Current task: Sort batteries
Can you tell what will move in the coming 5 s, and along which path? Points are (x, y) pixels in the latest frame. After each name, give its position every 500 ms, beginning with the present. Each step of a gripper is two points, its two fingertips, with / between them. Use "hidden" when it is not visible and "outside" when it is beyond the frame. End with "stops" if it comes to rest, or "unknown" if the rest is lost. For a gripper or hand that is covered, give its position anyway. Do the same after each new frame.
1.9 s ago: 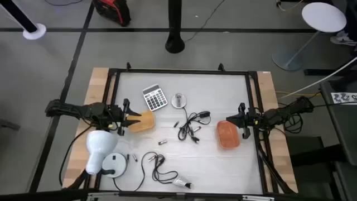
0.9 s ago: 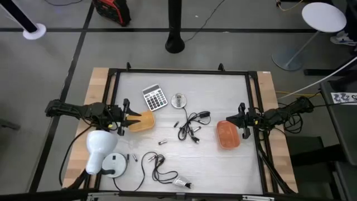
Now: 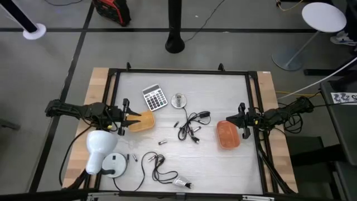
silver battery: (197, 129) (197, 129) (197, 129) (197, 129) (197, 129) (197, 129) hidden hidden hidden (197, 128) (206, 113)
robot's left gripper: (142, 116)/(141, 121) (142, 116)/(141, 121) (142, 116)/(141, 121) (142, 116)/(141, 120) (142, 116)/(141, 120) (142, 116)/(141, 120) (142, 116)/(141, 120) (141, 115)/(141, 119) (142, 113)/(141, 117) (148, 114)/(147, 118) (151, 116)/(151, 120)
robot's right gripper: (226, 119)/(226, 118) (226, 119)/(226, 118) (231, 116)/(231, 114) (227, 120)/(226, 113) (208, 128)/(208, 122) (197, 130)/(196, 125) (196, 131)/(195, 127) (197, 130)/(197, 128) (196, 129)/(196, 128) (195, 125)/(195, 125) (210, 103)/(212, 100)

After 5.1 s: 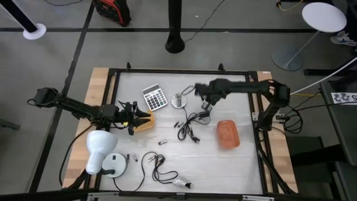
silver battery: (208, 111) (226, 95) (232, 95) (229, 93) (229, 93) (227, 97) (225, 103) (223, 119) (224, 126) hidden hidden
orange plastic container: (228, 135) (228, 135) (228, 135) (228, 135) (228, 135) (228, 135) (228, 135) (229, 136) (232, 140) stops
robot's left gripper: (151, 116)/(151, 120) (151, 116)/(151, 120) (151, 116)/(151, 120) (151, 116)/(151, 120) (151, 116)/(151, 120) (151, 116)/(151, 120) (151, 116)/(151, 120) (150, 116)/(149, 120) (156, 119)/(155, 123) (170, 123)/(170, 128) (184, 129)/(184, 134)
robot's right gripper: (212, 99)/(214, 96) (226, 97)/(230, 95) (227, 94)/(231, 92) (225, 91)/(228, 90) (226, 91)/(226, 91) (226, 94)/(226, 93) (221, 101)/(221, 101) (218, 119)/(218, 119) (219, 126)/(219, 126) (226, 134)/(226, 133) (230, 140)/(230, 139)

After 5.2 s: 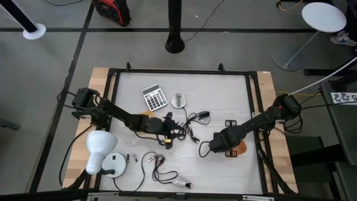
robot's left gripper: (185, 130)/(185, 134) (179, 125)/(180, 129) (176, 126)/(178, 130) (175, 123)/(176, 127) (175, 122)/(177, 126) (174, 123)/(176, 126) (175, 124)/(175, 125) (176, 122)/(176, 123) (166, 119)/(166, 120) (143, 122)/(143, 123) (137, 123)/(138, 124)
robot's right gripper: (230, 140)/(230, 138) (230, 141)/(230, 136) (233, 140)/(233, 135) (227, 139)/(226, 134) (221, 140)/(220, 134) (221, 140)/(220, 134) (221, 140)/(220, 134) (219, 141)/(217, 135) (212, 140)/(211, 135) (202, 134)/(201, 129) (201, 122)/(202, 117)

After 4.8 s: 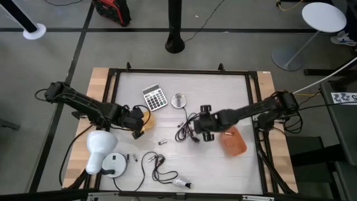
robot's right gripper: (200, 124)/(200, 120) (203, 118)/(204, 113) (203, 124)/(203, 119) (201, 124)/(202, 120) (202, 121)/(203, 117) (203, 118)/(204, 114) (203, 119)/(204, 115) (208, 118)/(209, 114) (206, 130)/(207, 126) (204, 127)/(205, 122) (204, 126)/(205, 122)

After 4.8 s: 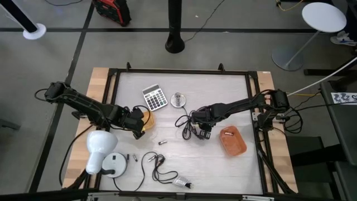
black battery: hidden hidden hidden hidden hidden hidden (165, 122) (149, 121) (143, 121) (145, 119) hidden
robot's left gripper: (139, 122)/(141, 125) (139, 122)/(141, 125) (139, 122)/(141, 125) (139, 122)/(141, 125) (139, 122)/(141, 125) (147, 124)/(149, 128) (148, 127)/(149, 129) (144, 123)/(144, 124) (138, 129)/(138, 130) (137, 133)/(138, 134) (149, 136)/(149, 137)
robot's right gripper: (204, 128)/(205, 123) (203, 126)/(205, 122) (206, 127)/(207, 123) (205, 127)/(207, 124) (204, 126)/(204, 125) (194, 124)/(194, 124) (164, 120)/(164, 120) (147, 119)/(147, 119) (144, 120)/(144, 120) (143, 122)/(144, 117) (152, 115)/(153, 109)

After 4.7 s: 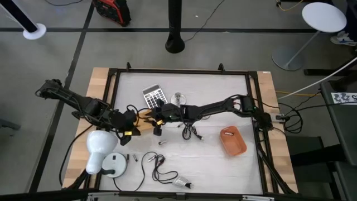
silver battery: (162, 142) (162, 142) (162, 142) hidden hidden hidden hidden hidden hidden hidden (212, 133)
robot's left gripper: (141, 133)/(141, 134) (155, 137)/(155, 138) (164, 137)/(164, 137) (159, 145)/(159, 145) (158, 144)/(158, 144) (164, 144)/(164, 145) (165, 139)/(164, 145) (165, 138)/(165, 143) (165, 140)/(165, 141) (177, 138)/(177, 139) (208, 133)/(208, 134)
robot's right gripper: (144, 120)/(145, 115) (161, 109)/(162, 103) (180, 99)/(182, 92) (184, 106)/(186, 99) (189, 107)/(190, 101) (196, 105)/(198, 99) (210, 104)/(212, 98) (215, 104)/(217, 98) (223, 100)/(225, 94) (234, 95)/(236, 89) (236, 97)/(238, 91)

